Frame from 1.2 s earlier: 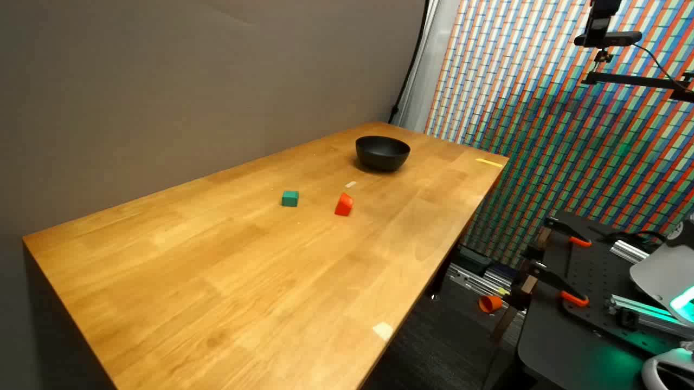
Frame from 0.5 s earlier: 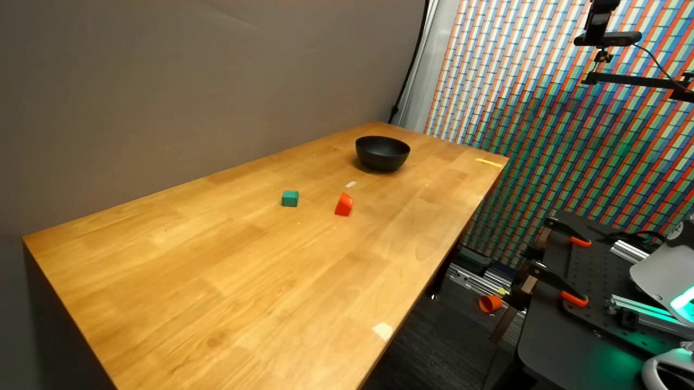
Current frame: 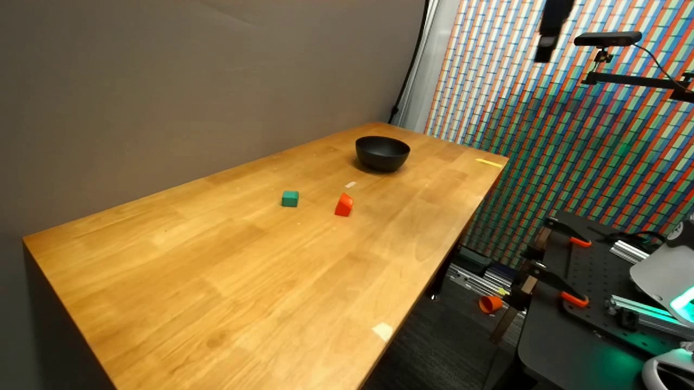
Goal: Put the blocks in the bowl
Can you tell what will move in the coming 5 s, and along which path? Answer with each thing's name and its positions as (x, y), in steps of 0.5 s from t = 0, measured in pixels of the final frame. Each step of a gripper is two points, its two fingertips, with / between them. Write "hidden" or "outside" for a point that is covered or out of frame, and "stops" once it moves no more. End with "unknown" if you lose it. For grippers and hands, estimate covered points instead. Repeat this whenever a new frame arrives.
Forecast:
red block: (344, 205) (344, 205) (344, 205) (344, 205) (344, 205) (344, 205) (357, 180) (375, 143) (392, 111) (394, 133) (374, 152)
gripper: (548, 48)/(542, 61) (445, 117)/(436, 131) (387, 170)/(378, 188) (362, 183)/(353, 200) (354, 189)/(344, 205) (347, 198)/(339, 209) (354, 184)/(346, 191) (381, 119)/(371, 126) (397, 104)/(385, 111) (404, 112)/(388, 120) (374, 126)/(351, 132)

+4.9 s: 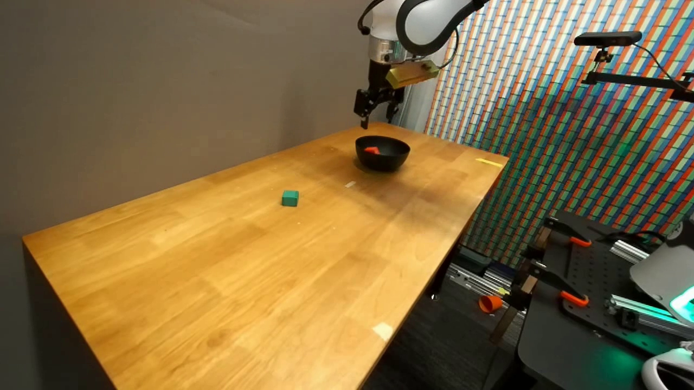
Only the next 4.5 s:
green block: (290, 198) (290, 198) (290, 198) (290, 198) (290, 198) (301, 184) (334, 136) (383, 127) (400, 135) hidden
gripper: (388, 120)/(365, 128) (336, 146)/(312, 149) (315, 170)/(292, 176) (303, 188)/(286, 201) (298, 190)/(288, 204) (303, 189)/(299, 196) (338, 132)/(332, 139) (397, 125)/(386, 135) (434, 121)/(414, 136) (472, 103)/(453, 113)

